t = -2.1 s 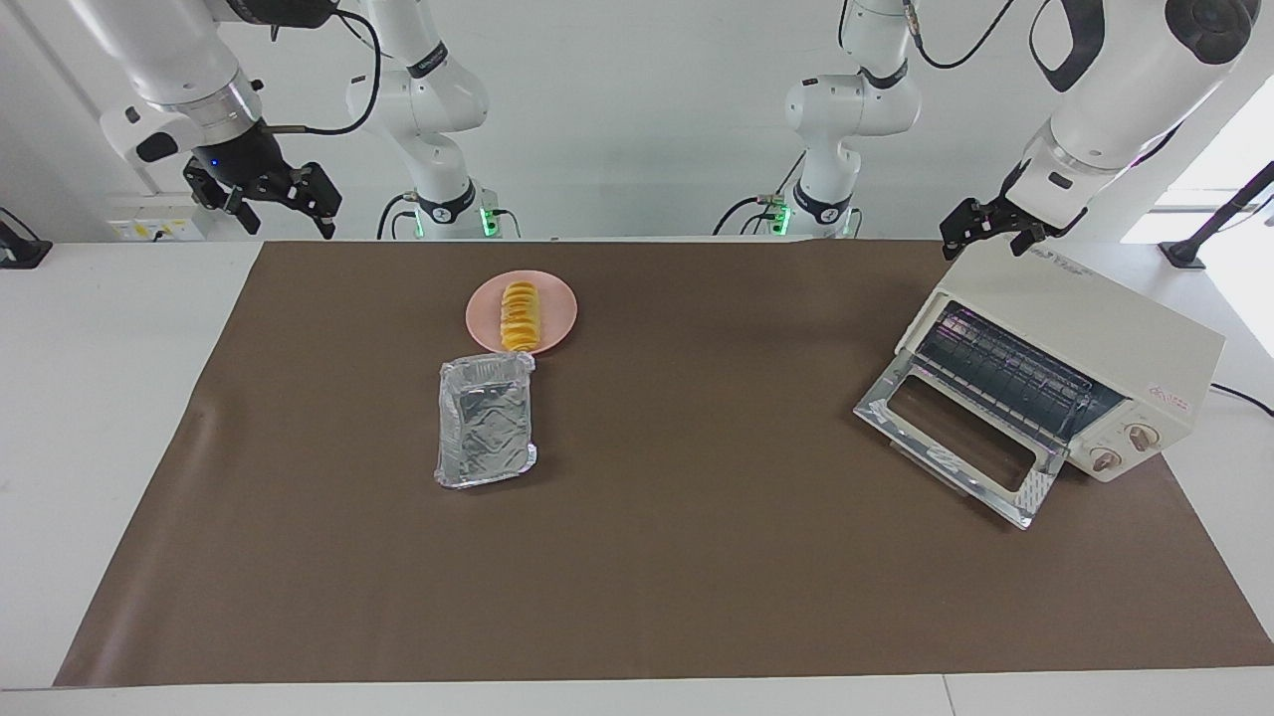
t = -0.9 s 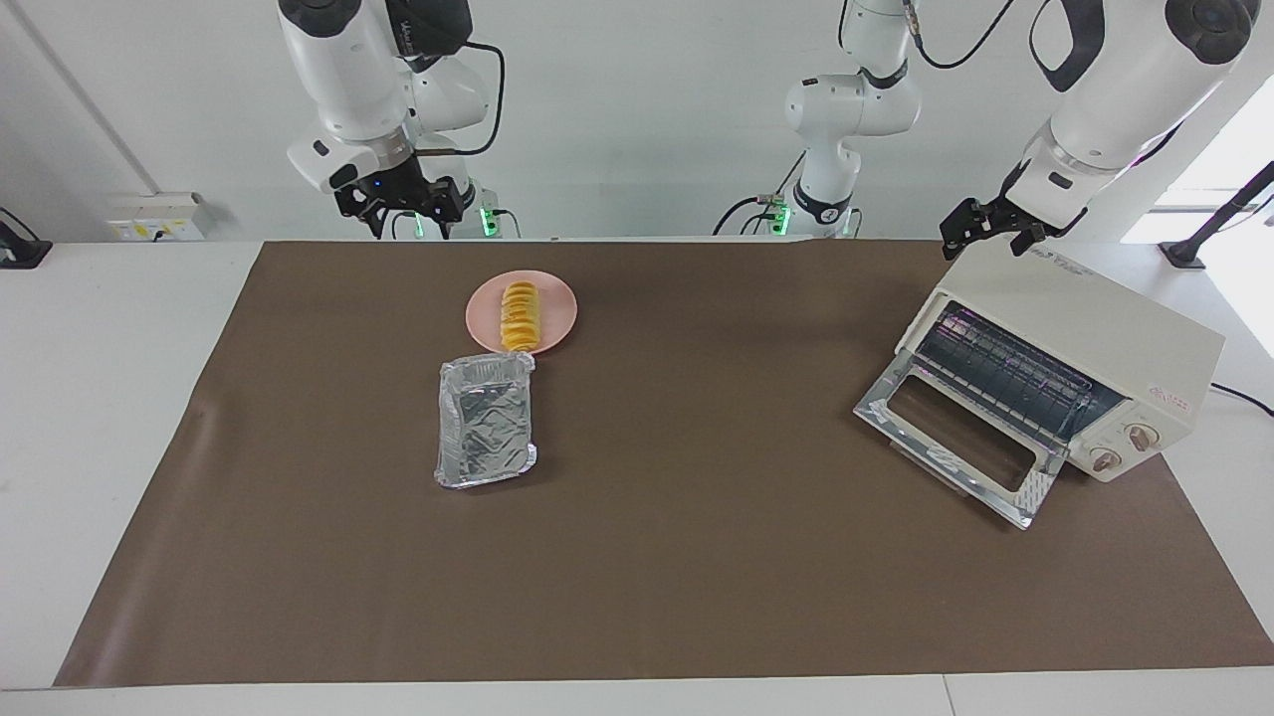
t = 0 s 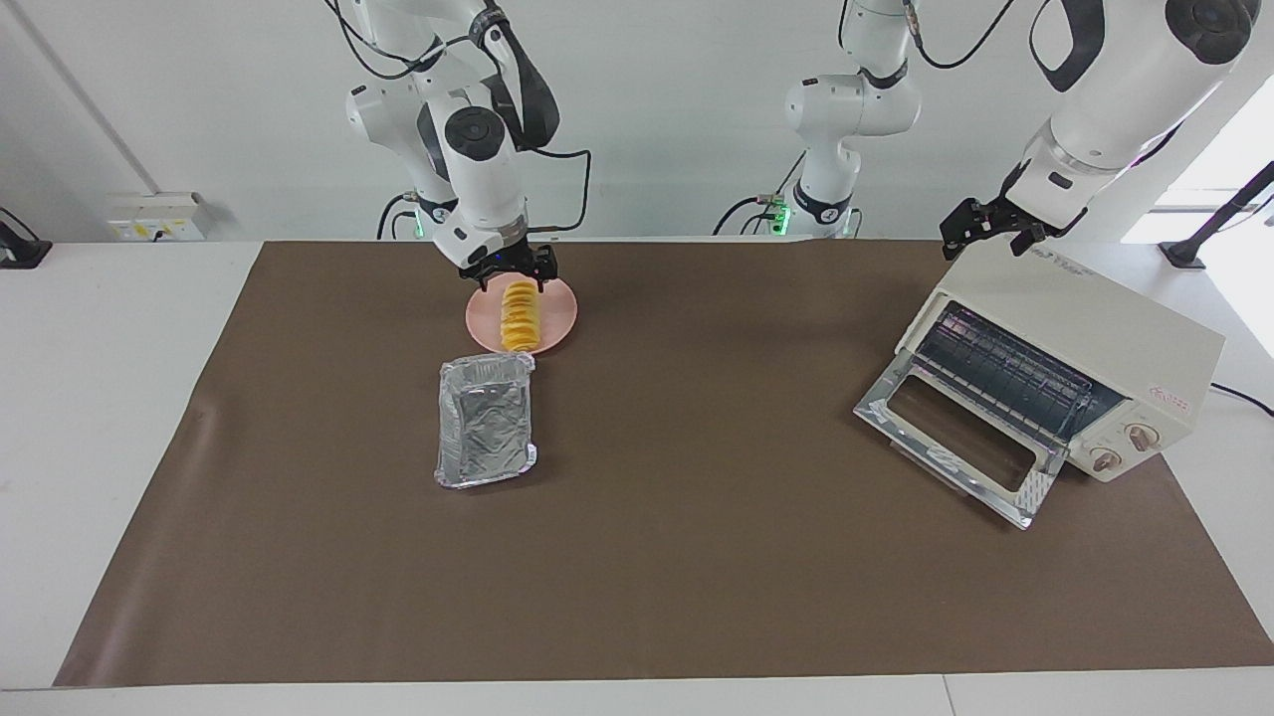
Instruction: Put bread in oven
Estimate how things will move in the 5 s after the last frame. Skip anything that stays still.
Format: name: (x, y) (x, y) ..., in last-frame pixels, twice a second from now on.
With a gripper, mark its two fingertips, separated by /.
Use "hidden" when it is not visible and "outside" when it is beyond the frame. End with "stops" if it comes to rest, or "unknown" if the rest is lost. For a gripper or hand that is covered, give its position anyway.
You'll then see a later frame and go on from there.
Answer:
yellow ridged bread: (520, 314) (520, 314) (520, 314) (521, 317) (524, 315) (503, 329) (464, 359) (469, 409) (486, 439) stops
robot's right gripper: (487, 288)/(539, 289) (502, 299)/(550, 297) (496, 311)/(544, 307) (504, 319)/(545, 316) (520, 320)/(534, 319) (508, 308)/(516, 307) (451, 352)/(460, 350) (463, 402)/(472, 400) (484, 433)/(492, 431) (473, 442)/(506, 433) (463, 429)/(518, 417)

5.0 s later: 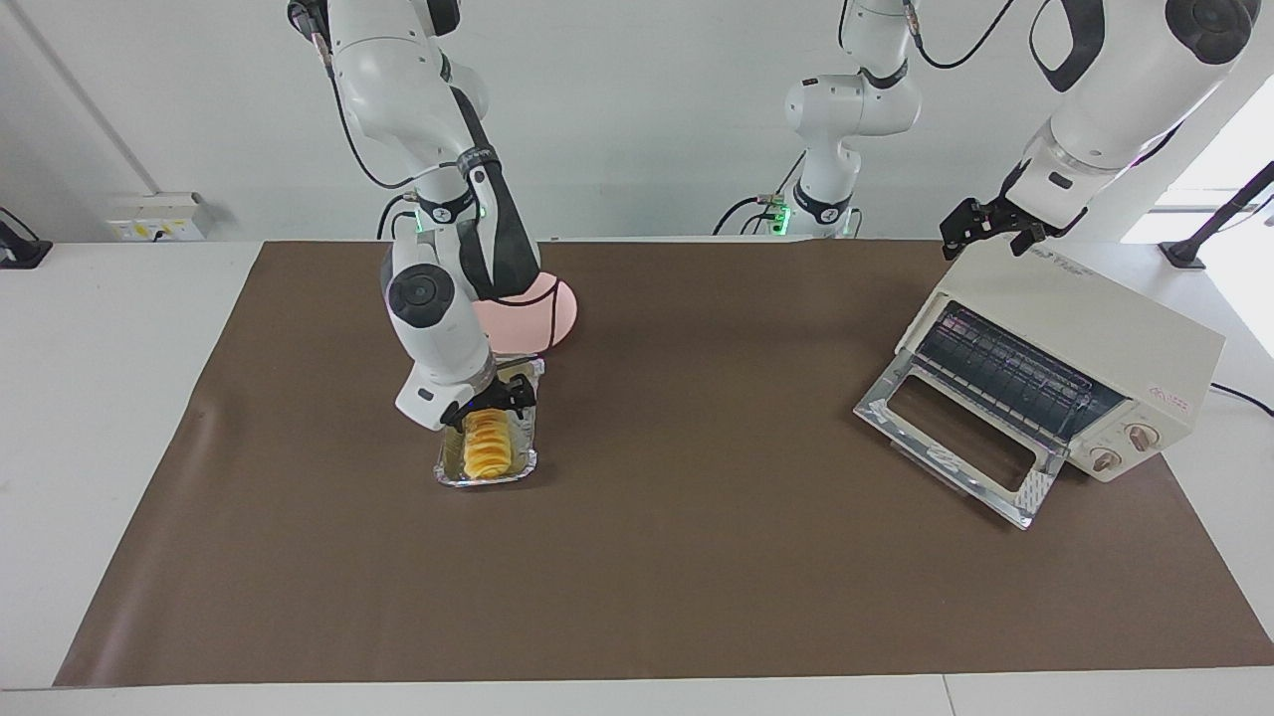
yellow ridged bread: (486, 438) (486, 438) (486, 438) (486, 438) (485, 437) (481, 436) (482, 435) (503, 420) (592, 402) (695, 392) (728, 396)
aluminium foil tray: (488, 420) (488, 420) (488, 420) (488, 420) (486, 419) (482, 418) (485, 415) (509, 402) (599, 384) (702, 374) (737, 380)
robot's right gripper: (462, 427)/(518, 415) (438, 401)/(496, 390) (422, 419)/(479, 412) (417, 422)/(474, 415) (409, 426)/(461, 419) (435, 429)/(447, 427) (442, 427)/(443, 427) (460, 408)/(461, 408) (555, 380)/(556, 379) (668, 368)/(669, 368) (690, 383)/(691, 383)

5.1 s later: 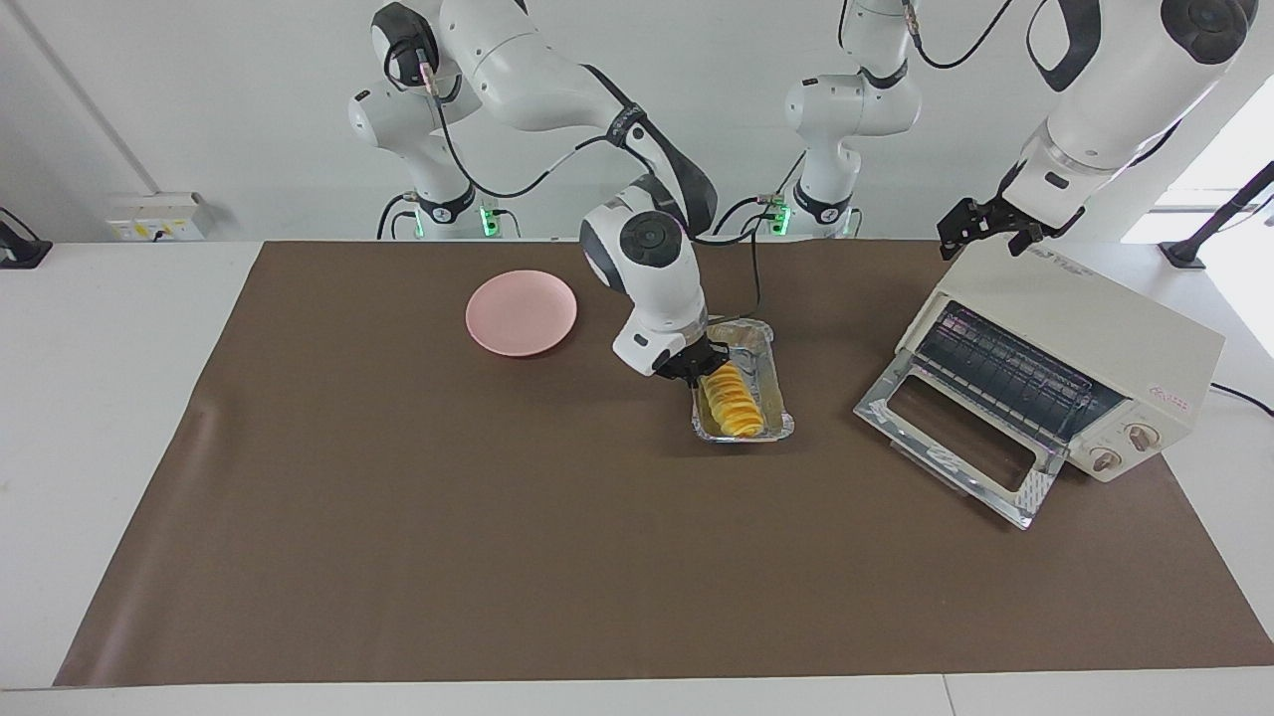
yellow ridged bread: (731, 398) (734, 411) (732, 415) (731, 416) (731, 416) (731, 416) (731, 416) (729, 415) (760, 412) (864, 406) (967, 400)
aluminium foil tray: (739, 382) (742, 396) (739, 398) (736, 398) (736, 398) (736, 398) (736, 398) (735, 397) (762, 394) (856, 388) (950, 383)
robot's left gripper: (950, 254)/(1014, 249) (949, 254)/(1013, 249) (945, 261)/(1008, 256) (845, 318)/(909, 318) (718, 372)/(778, 372) (647, 367)/(700, 366) (659, 383)/(711, 381) (670, 391)/(697, 390) (713, 391)/(714, 391) (817, 396)/(818, 396) (930, 409)/(931, 408)
robot's right gripper: (693, 385)/(694, 384) (697, 399)/(698, 399) (688, 394)/(718, 393) (629, 360)/(689, 360) (407, 359)/(474, 354) (269, 271)/(342, 267) (245, 237)/(319, 236) stops

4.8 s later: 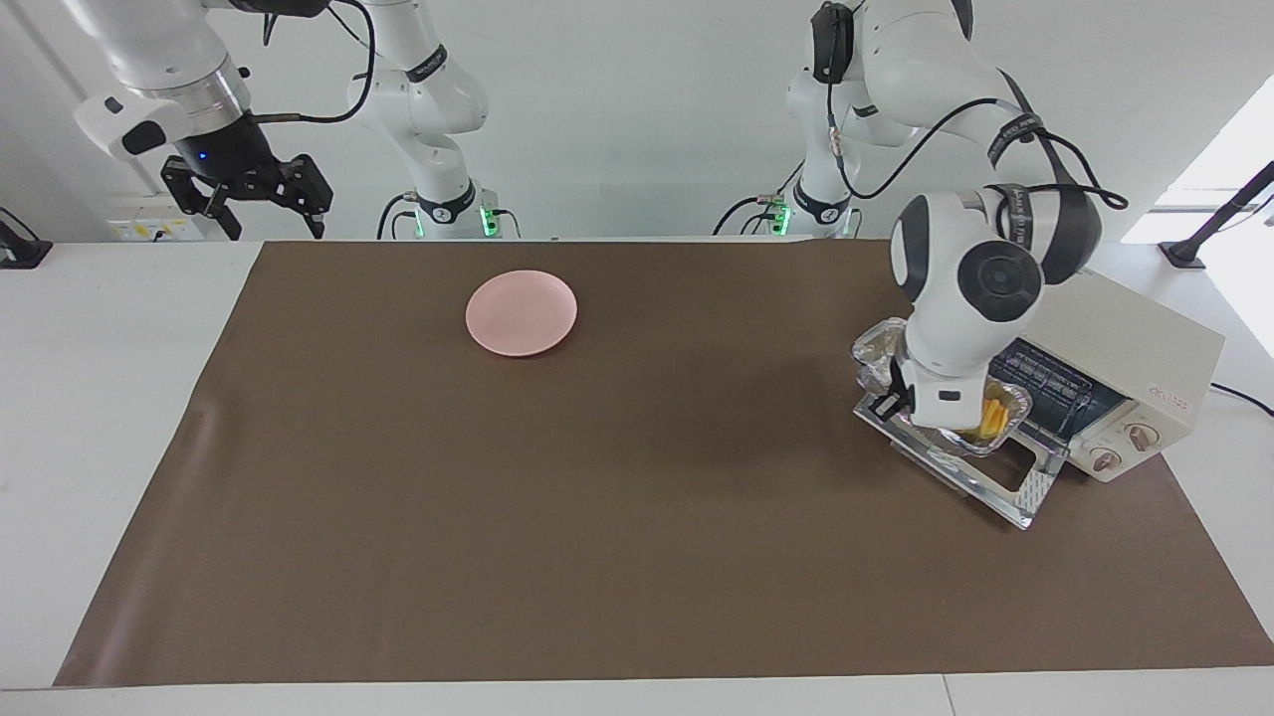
yellow ridged bread: (959, 402) (981, 397) (1002, 392) (1007, 397) (1029, 403) (1027, 396) stops
aluminium foil tray: (942, 384) (966, 381) (990, 378) (995, 383) (1017, 386) stops
robot's left gripper: (893, 406)/(894, 405) (949, 407)/(950, 406) (968, 401)/(969, 400) (968, 403)/(969, 402) (978, 406)/(979, 406) (978, 388)/(979, 387) (975, 379)/(976, 378) (970, 379)/(971, 378) (961, 396)/(1000, 373) (968, 410)/(1022, 379) (998, 391)/(1054, 360)

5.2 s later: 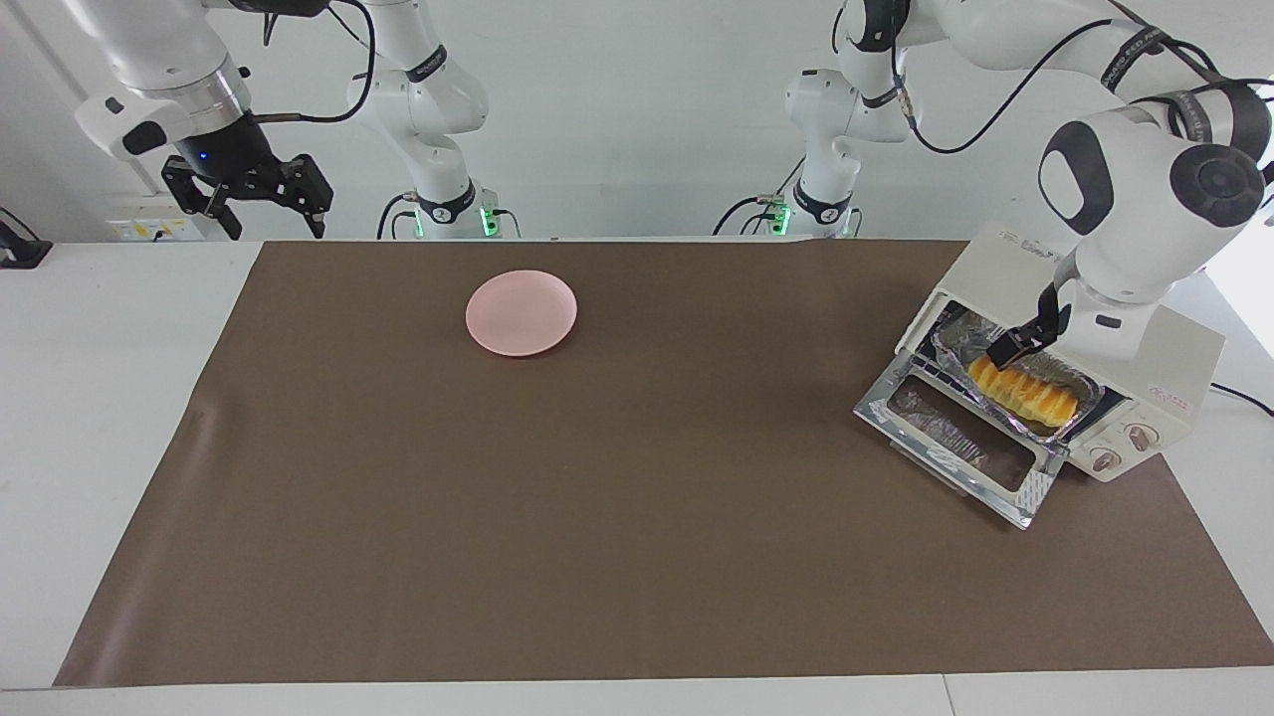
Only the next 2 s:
robot's left gripper: (1003, 365)/(1060, 338) (1003, 295)/(1065, 282) (995, 266)/(1058, 260) (987, 255)/(1054, 253) (982, 257)/(1049, 256)

